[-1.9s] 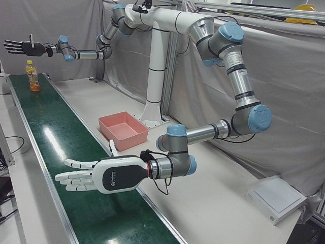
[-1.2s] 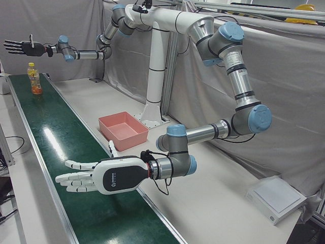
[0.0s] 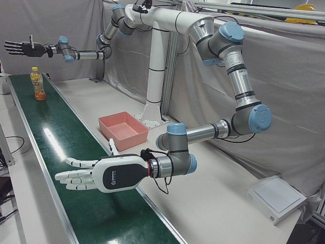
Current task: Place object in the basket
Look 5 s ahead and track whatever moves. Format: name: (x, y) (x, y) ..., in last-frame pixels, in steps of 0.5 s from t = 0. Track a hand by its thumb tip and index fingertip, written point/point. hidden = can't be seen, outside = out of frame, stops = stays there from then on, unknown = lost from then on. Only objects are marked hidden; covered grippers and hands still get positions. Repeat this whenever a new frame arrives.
yellow-capped drink bottle: (38, 84) (40, 87) (41, 89) (43, 92) (44, 94) (46, 97) (48, 100) (50, 103) (52, 106) (54, 109) (56, 113)
right white robot hand: (111, 139)/(66, 160) (111, 139)/(66, 160) (111, 138)/(65, 160) (112, 138)/(62, 162) (112, 136)/(60, 160) (110, 134)/(58, 157) (108, 132)/(56, 155) (104, 131)/(50, 152) (99, 128)/(45, 148) (91, 122)/(39, 139) (83, 116)/(34, 130)

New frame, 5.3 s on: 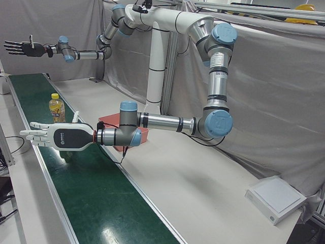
yellow-capped drink bottle: (58, 115) (60, 119) (63, 123) (63, 126) (65, 125) (67, 123) (75, 116) (86, 107) (98, 98) (105, 103) (112, 108)
right white robot hand: (77, 112)/(30, 124) (76, 111)/(30, 123) (75, 111)/(30, 122) (75, 111)/(33, 121) (74, 111)/(39, 119) (74, 111)/(46, 116) (81, 106)/(58, 109) (92, 99)/(72, 101) (103, 92)/(87, 92) (112, 96)/(94, 97) (120, 100)/(101, 102)

